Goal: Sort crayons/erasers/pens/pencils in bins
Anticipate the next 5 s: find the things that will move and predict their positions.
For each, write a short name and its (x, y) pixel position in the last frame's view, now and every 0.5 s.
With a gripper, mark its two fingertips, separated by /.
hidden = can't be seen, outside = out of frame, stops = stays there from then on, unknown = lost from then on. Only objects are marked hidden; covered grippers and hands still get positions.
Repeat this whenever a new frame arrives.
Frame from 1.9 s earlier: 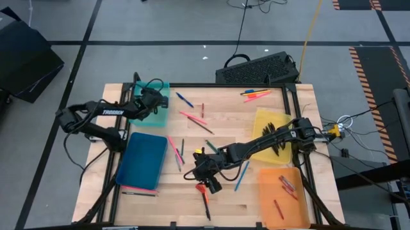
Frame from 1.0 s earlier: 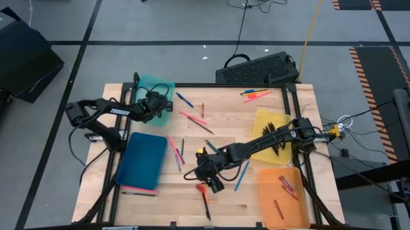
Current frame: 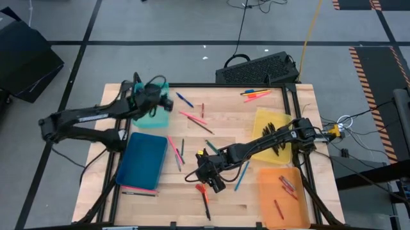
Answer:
red eraser: (201, 188) hidden hidden hidden hidden hidden hidden (207, 129) (205, 128) (203, 126) hidden
robot's left gripper: (162, 92)/(167, 94) (175, 137)/(176, 143) (181, 153)/(182, 160) (181, 155)/(181, 162) (181, 157)/(181, 165) (183, 159)/(183, 166) (188, 140)/(189, 149) (195, 125)/(196, 132) (201, 123)/(201, 128) (201, 122)/(202, 126) (202, 123)/(202, 123)
robot's right gripper: (203, 183)/(198, 174) (199, 191)/(194, 181) (193, 200)/(194, 188) (197, 193)/(200, 183) (200, 191)/(202, 186) (196, 184)/(196, 180) (200, 151)/(200, 147) (206, 127)/(207, 124) (204, 125)/(204, 122) (200, 126)/(200, 123) (199, 128)/(199, 123)

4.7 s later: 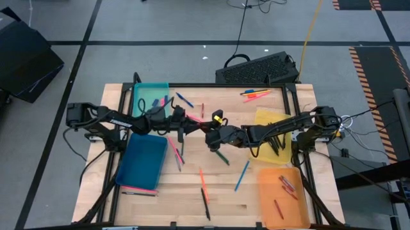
red eraser: (202, 125) hidden hidden hidden hidden hidden (152, 101) stops
robot's left gripper: (202, 124)/(202, 126) (199, 114)/(199, 114) (160, 91)/(161, 91) (152, 95)/(153, 95) (151, 98)/(153, 99) (150, 98)/(155, 100) (170, 104)/(174, 108) (185, 115)/(188, 120) (195, 125)/(197, 135) (195, 134)/(196, 142) (194, 138)/(195, 145)
robot's right gripper: (199, 127)/(200, 124) (198, 132)/(199, 123) (199, 136)/(200, 124) (200, 136)/(202, 125) (200, 136)/(202, 125) (201, 137)/(203, 125) (202, 137)/(203, 126) (206, 136)/(208, 125) (208, 136)/(210, 125) (212, 154)/(214, 143) (218, 153)/(221, 146)

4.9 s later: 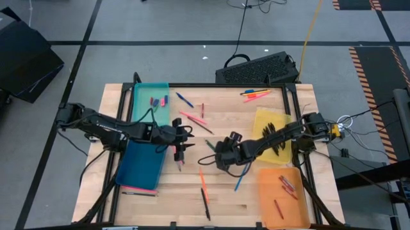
green pencil: (217, 153) (217, 153) (217, 153) (217, 153) (217, 153) (219, 150) (220, 148) (215, 145) (214, 144) (214, 144) (210, 140)
dark teal pencil: (217, 151) (217, 151) (217, 152) (217, 153) (214, 157) stops
robot's left gripper: (194, 137)/(195, 145) (194, 138)/(195, 145) (194, 138)/(195, 145) (194, 138)/(195, 145) (195, 139)/(195, 146) (199, 140)/(199, 148) (202, 138)/(202, 146) (212, 137)/(211, 147) (212, 141)/(212, 142) (211, 138)/(211, 142) (208, 137)/(208, 144)
robot's right gripper: (220, 152)/(223, 145) (220, 153)/(223, 145) (217, 154)/(220, 147) (220, 156)/(223, 149) (225, 154)/(227, 150) (230, 151)/(230, 151) (223, 146)/(223, 145) (217, 144)/(217, 143) (215, 143)/(215, 142) (214, 143)/(214, 142) (212, 142)/(212, 137)

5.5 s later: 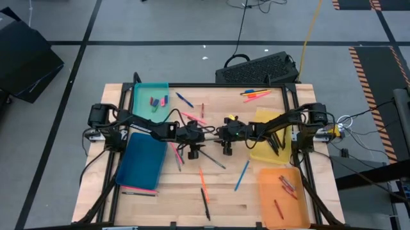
green pencil: (212, 139) (209, 139) (209, 139) (207, 140) (204, 142) (201, 141) (198, 137) (189, 137) (164, 153) (143, 164) (137, 161)
robot's left gripper: (205, 139)/(205, 145) (205, 134)/(205, 141) (200, 132)/(200, 138) (200, 130)/(201, 139) (201, 134)/(202, 144) (200, 137)/(201, 142) (201, 138)/(201, 139) (187, 136)/(187, 137) (160, 162)/(160, 163) (131, 166)/(132, 166) (131, 165)/(132, 166)
robot's right gripper: (213, 141)/(213, 135) (214, 142)/(214, 139) (215, 141)/(215, 140) (214, 140)/(214, 139) (206, 141)/(206, 141) (204, 140)/(204, 139) (203, 140)/(203, 137) (204, 138)/(205, 129) (207, 147)/(209, 137) (209, 174)/(211, 165) (209, 175)/(210, 166)

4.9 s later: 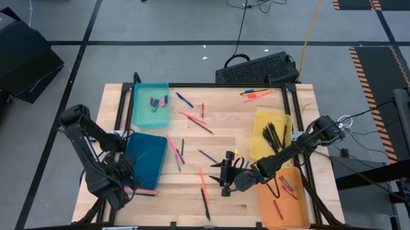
dark teal pencil: (212, 159) (212, 159) (212, 159) (212, 159) (211, 160) (210, 161) (209, 162) (208, 144) (204, 142) (202, 139) (185, 141)
robot's left gripper: (130, 166)/(131, 166) (140, 160)/(141, 160) (142, 157)/(143, 158) (138, 155)/(142, 159) (152, 155)/(157, 163) (176, 169)/(176, 180) (186, 154)/(185, 166) (194, 139)/(193, 152) (203, 134)/(203, 145) (203, 139)/(203, 140) (185, 141)/(185, 142)
robot's right gripper: (209, 175)/(210, 166) (210, 177)/(211, 168) (204, 182)/(205, 173) (206, 173)/(209, 164) (211, 165)/(213, 160) (219, 162)/(219, 161) (213, 162)/(213, 161) (210, 145)/(210, 144) (206, 141)/(206, 140) (206, 138)/(206, 137) (205, 148)/(204, 139)

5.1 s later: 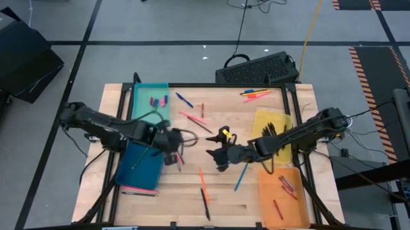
dark teal pencil: (181, 142) (144, 159) (138, 163) (140, 163) (141, 164) hidden hidden hidden hidden hidden hidden
light blue pencil: (242, 176) (242, 176) (242, 176) (242, 176) (242, 176) (242, 176) (242, 176) hidden (228, 177) (223, 166) (217, 155)
robot's left gripper: (178, 144)/(178, 144) (137, 171)/(138, 171) (137, 163)/(138, 164) (134, 163)/(138, 166) (152, 158)/(157, 166) (167, 154)/(171, 163) (168, 152)/(172, 161) (169, 151)/(173, 160) (171, 149)/(175, 157) (183, 165)/(186, 173) (192, 155)/(197, 164)
robot's right gripper: (206, 150)/(206, 139) (213, 171)/(212, 159) (214, 188)/(212, 176) (216, 190)/(213, 178) (225, 196)/(220, 184) (237, 196)/(232, 185) (242, 186)/(238, 181) (238, 181)/(238, 181) (221, 185)/(221, 184) (210, 169)/(210, 168) (208, 161)/(208, 161)

